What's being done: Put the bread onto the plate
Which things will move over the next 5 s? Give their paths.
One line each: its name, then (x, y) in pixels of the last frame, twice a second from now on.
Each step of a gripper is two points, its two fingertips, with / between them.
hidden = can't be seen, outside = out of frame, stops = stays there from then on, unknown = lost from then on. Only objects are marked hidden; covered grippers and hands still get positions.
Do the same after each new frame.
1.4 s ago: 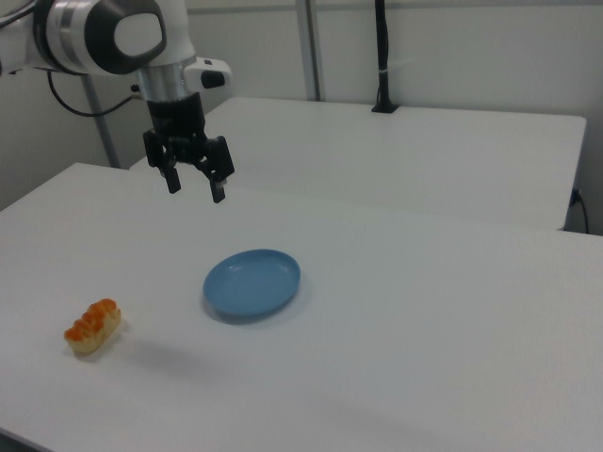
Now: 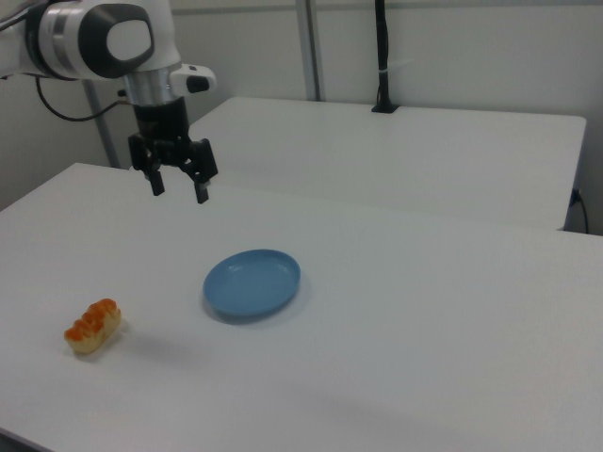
golden bread roll: (93, 326) (93, 326) (93, 326) (93, 326) (117, 291) (143, 253) (169, 214) (209, 242) (249, 274) (254, 279) (254, 281)
gripper: (204, 203)/(163, 196) (104, 202)/(67, 197) (81, 255)/(48, 249) (106, 316)/(73, 312) (99, 331)/(75, 329) (92, 282)/(84, 282) (162, 220)/(154, 220) (255, 241)/(246, 240) (261, 278)/(246, 276) (266, 249)/(230, 244) (210, 182)/(171, 176)

